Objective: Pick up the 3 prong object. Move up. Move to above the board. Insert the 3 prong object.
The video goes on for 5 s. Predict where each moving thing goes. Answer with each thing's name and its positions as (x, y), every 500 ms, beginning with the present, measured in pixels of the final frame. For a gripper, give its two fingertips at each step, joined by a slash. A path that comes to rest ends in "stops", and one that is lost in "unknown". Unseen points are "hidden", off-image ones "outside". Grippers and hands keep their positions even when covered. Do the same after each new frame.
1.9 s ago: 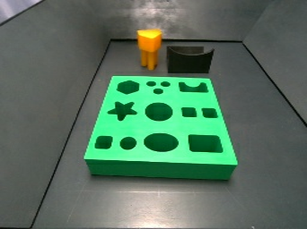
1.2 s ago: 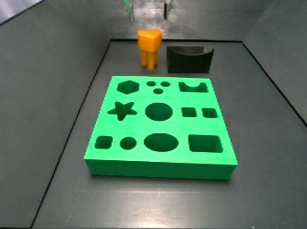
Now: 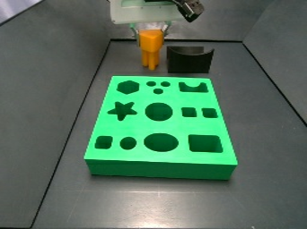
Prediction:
orange three-prong peg: (151, 48) (151, 48) (151, 47) (152, 38) (151, 23) (151, 7) hidden hidden hidden hidden hidden
gripper: (158, 44)/(146, 46) (158, 45)/(145, 46) (157, 45)/(145, 46) (158, 32)/(145, 33) (159, 10)/(146, 11) outside outside outside outside outside outside

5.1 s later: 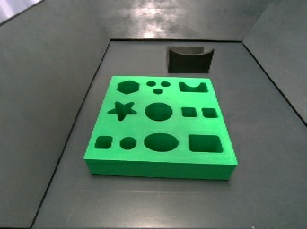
orange three-prong peg: hidden hidden (154, 1) (157, 2) (162, 7) (173, 15) (176, 26) (174, 43) (171, 53) (166, 59) (163, 61)
gripper: outside outside outside outside outside (186, 8)/(165, 8) (187, 23)/(167, 22) (185, 44)/(166, 44) (181, 50)/(163, 49) (176, 58)/(158, 57) (172, 59)/(154, 58)

